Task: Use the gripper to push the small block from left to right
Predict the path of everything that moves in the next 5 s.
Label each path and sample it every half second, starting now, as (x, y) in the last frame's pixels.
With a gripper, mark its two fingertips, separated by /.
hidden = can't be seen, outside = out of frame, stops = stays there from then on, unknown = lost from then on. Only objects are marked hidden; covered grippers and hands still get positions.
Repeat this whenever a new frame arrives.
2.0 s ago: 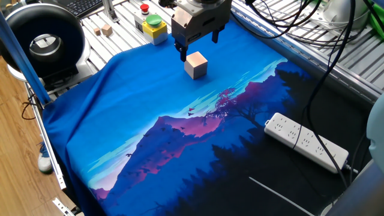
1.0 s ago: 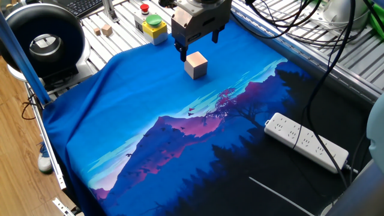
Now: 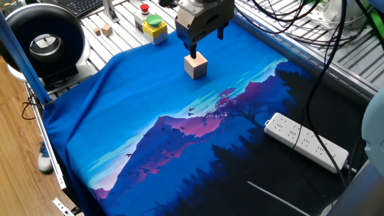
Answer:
gripper: (207, 48)/(209, 47) (204, 48)/(206, 47) (197, 47)/(199, 46) (188, 52)/(190, 51) (185, 51)/(187, 50) (188, 47)/(190, 46) (189, 46)/(191, 45) (190, 45)/(192, 44) (186, 48)/(188, 47) (184, 47)/(187, 47) (190, 39)/(192, 38)

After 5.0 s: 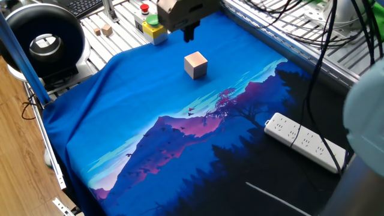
gripper: (189, 39)/(191, 38) (203, 32)/(205, 31) (212, 36)/(213, 35) (217, 41)/(218, 40) (228, 44)/(229, 43) (221, 40)/(222, 39) (215, 42)/(216, 41) (211, 47)/(212, 46) (209, 50)/(210, 49) (206, 52)/(207, 51) (202, 55)/(203, 54)

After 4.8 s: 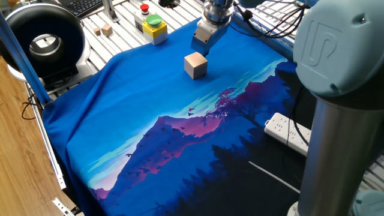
wooden cube block: (196, 65) (194, 65) (192, 65) (192, 65) (193, 65) (194, 65) (193, 66) (191, 67) (190, 68) (188, 70) (185, 72)
gripper: (203, 54)/(204, 53) (200, 56)/(201, 55) (198, 58)/(199, 57) (199, 59)/(200, 58) (202, 57)/(203, 56) (203, 55)/(204, 54) (200, 56)/(201, 55) (197, 58)/(198, 57) (197, 59)/(198, 58) (195, 62)/(197, 61) (193, 65)/(194, 64)

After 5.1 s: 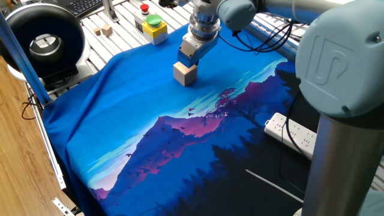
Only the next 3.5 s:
wooden cube block: (185, 72) (178, 77) (173, 80) (167, 84) (158, 87) (154, 88) stops
gripper: (193, 65)/(194, 64) (188, 69)/(190, 68) (183, 73)/(185, 72) (177, 77)/(179, 76) (169, 82)/(171, 81) (166, 85)/(167, 84) (171, 81)/(173, 80) (182, 76)/(184, 75)

